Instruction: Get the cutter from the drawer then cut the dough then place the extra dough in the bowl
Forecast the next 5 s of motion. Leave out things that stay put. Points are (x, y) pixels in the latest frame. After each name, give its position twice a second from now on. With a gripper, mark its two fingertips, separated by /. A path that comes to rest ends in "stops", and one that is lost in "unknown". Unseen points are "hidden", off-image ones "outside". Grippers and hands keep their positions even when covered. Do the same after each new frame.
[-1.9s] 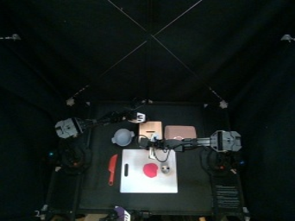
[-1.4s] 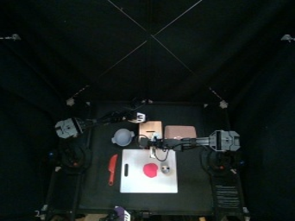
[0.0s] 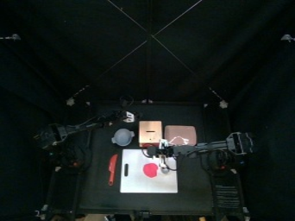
round metal dough cutter: (165, 169) (165, 169) (165, 169) (165, 169) (165, 169) (165, 169) (165, 169) (164, 169) (160, 167) (155, 167) (154, 167)
left gripper: (141, 118)/(138, 117) (132, 135)/(134, 128) (134, 153)/(134, 147) (135, 162)/(135, 156) (135, 164)/(135, 158) stops
right gripper: (158, 159)/(158, 151) (165, 169)/(165, 160) (167, 172)/(166, 163) (167, 173)/(166, 164) (166, 172)/(166, 165) (165, 172)/(165, 165) (165, 171)/(165, 166) (164, 170)/(164, 166) (161, 168)/(160, 165) (156, 168)/(155, 165) (154, 168)/(154, 165)

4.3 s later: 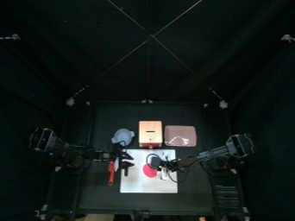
round metal dough cutter: (156, 167) (154, 167) (153, 168) (151, 168) stops
right gripper: (156, 167)/(156, 164) (155, 168)/(154, 165) (153, 169)/(153, 165) (152, 169)/(151, 166) stops

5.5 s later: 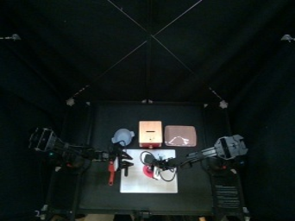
left gripper: (134, 164)/(133, 159) (134, 164)/(133, 159) (134, 164)/(133, 159) (134, 164)/(133, 159) (134, 164)/(133, 159) (134, 164)/(133, 159) (134, 165)/(133, 159) (134, 168)/(134, 162) (141, 173)/(140, 167) (144, 172)/(144, 166) (146, 171)/(146, 166)

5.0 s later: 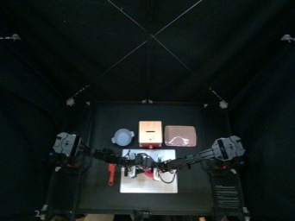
left gripper: (146, 171)/(146, 166) (146, 171)/(146, 166) (146, 171)/(146, 166) (146, 171)/(146, 166) (145, 171)/(145, 166) (143, 170)/(143, 165) (142, 168)/(142, 163) (142, 163)/(140, 159) (142, 161)/(140, 160) (144, 163)/(142, 162) (145, 165)/(143, 164)

